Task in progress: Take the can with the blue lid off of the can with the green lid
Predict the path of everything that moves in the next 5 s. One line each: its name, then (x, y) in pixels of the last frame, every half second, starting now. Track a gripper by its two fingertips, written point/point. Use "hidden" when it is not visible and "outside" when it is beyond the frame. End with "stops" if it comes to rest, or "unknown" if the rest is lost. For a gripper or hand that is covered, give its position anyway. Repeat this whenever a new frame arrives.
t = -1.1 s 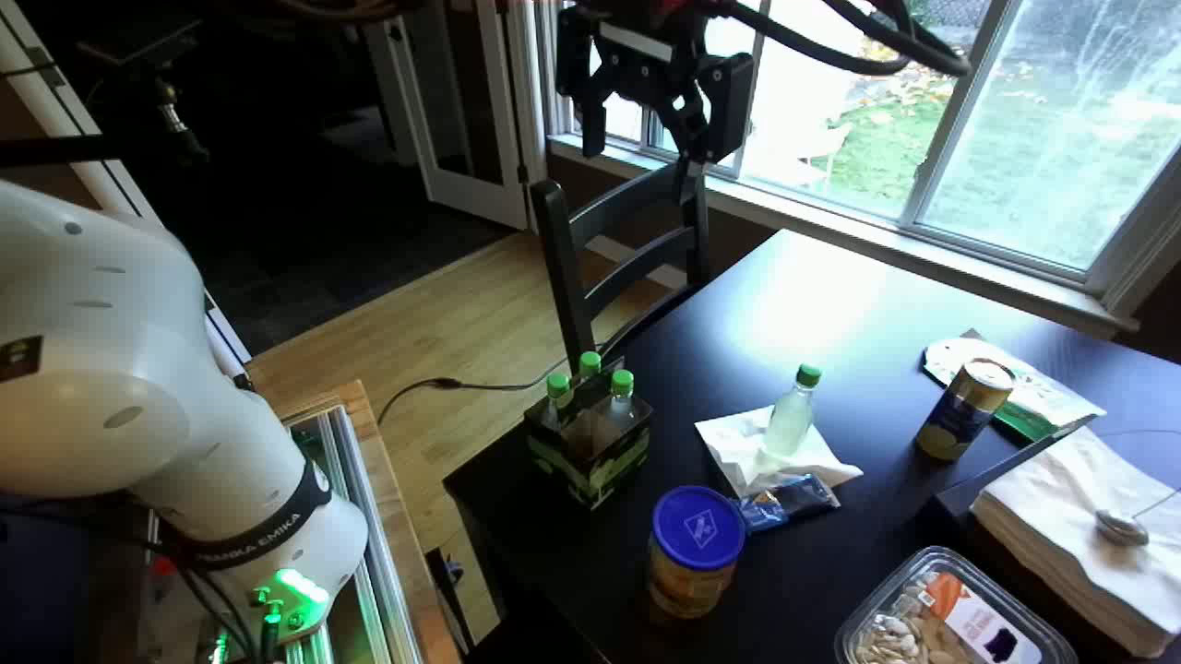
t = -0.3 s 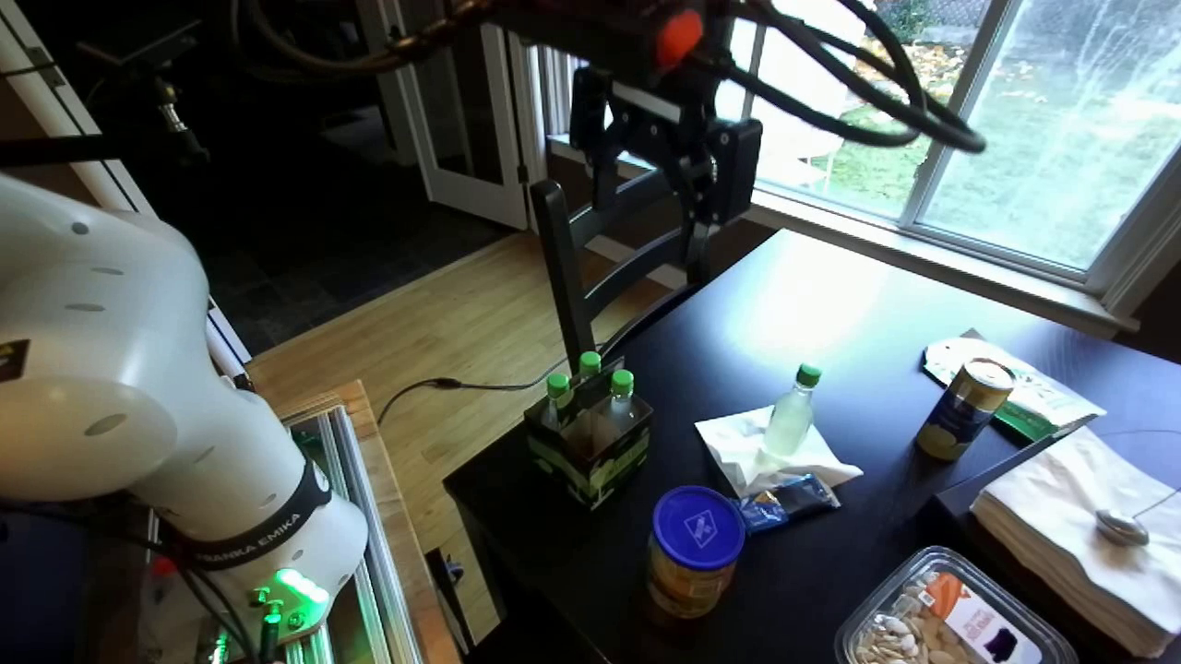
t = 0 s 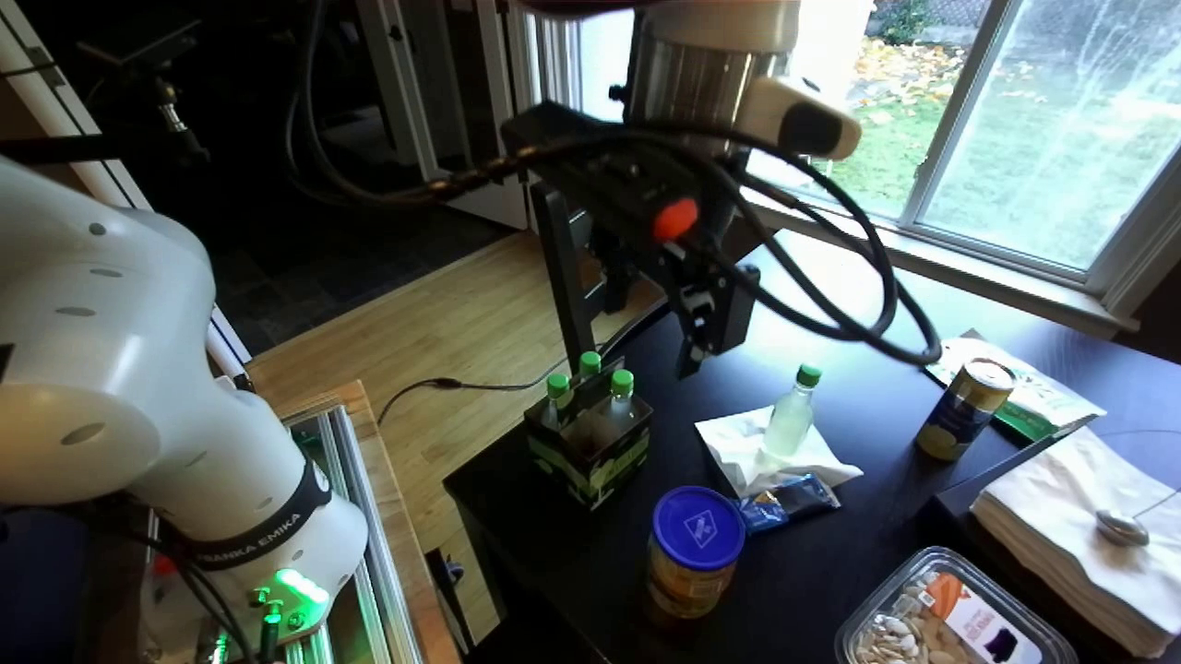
can with blue lid: (694, 542) (694, 542) (694, 542) (694, 542) (694, 542) (693, 541) (691, 540) (683, 542) (666, 544) (647, 544) (661, 525)
can with green lid: (685, 572) (685, 572) (685, 572) (685, 572) (685, 572) (685, 572) (684, 572) (676, 572) (661, 572) (645, 572) (648, 566)
gripper: (686, 373)/(620, 315) (713, 500)/(664, 427) (727, 520)/(679, 448) (737, 534)/(683, 463) (750, 552)/(695, 481) (747, 557)/(696, 485) (742, 558)/(692, 486) (733, 563)/(684, 491) (703, 567)/(659, 493) (682, 568)/(643, 495) (702, 556)/(660, 480)

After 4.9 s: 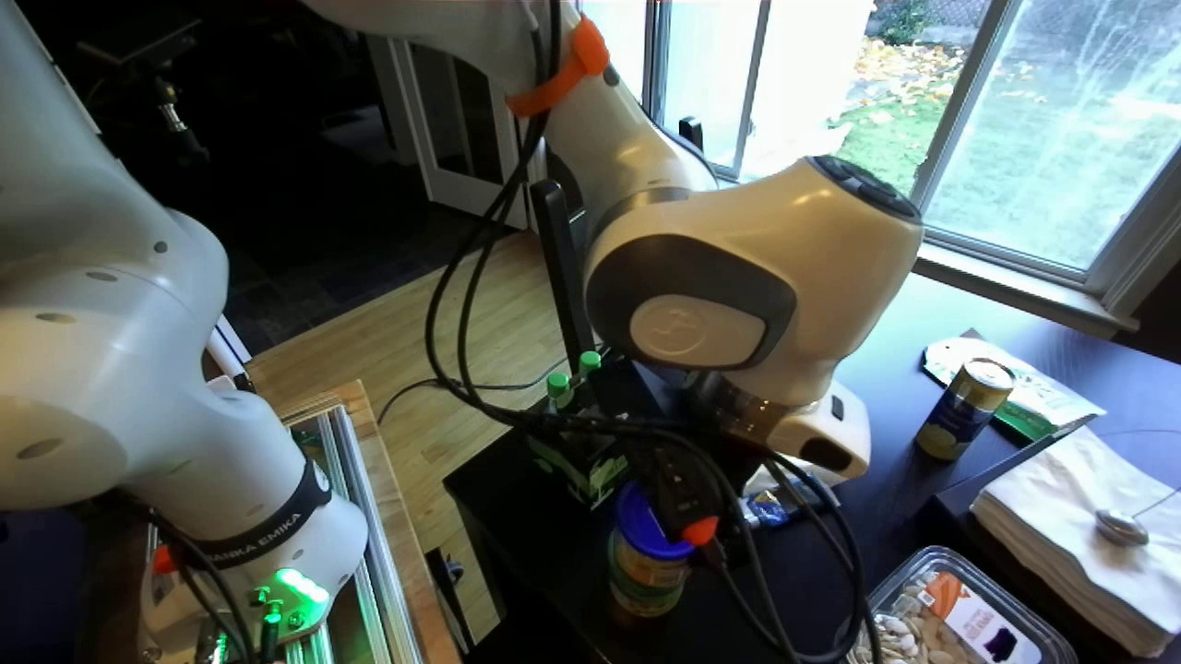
can with blue lid: (653, 533) (710, 470) (721, 456) (754, 393) (799, 304) (805, 276) (758, 262) (756, 274) (758, 303) (757, 325) (758, 334)
gripper: (694, 561)/(652, 486) (758, 497)/(711, 422) (762, 483)/(715, 410) (795, 410)/(738, 353) (842, 314)/(777, 274) (841, 283)/(788, 247) (787, 272)/(749, 239) (784, 278)/(747, 245) (784, 319)/(754, 284) (779, 338)/(756, 304) (781, 346)/(761, 312)

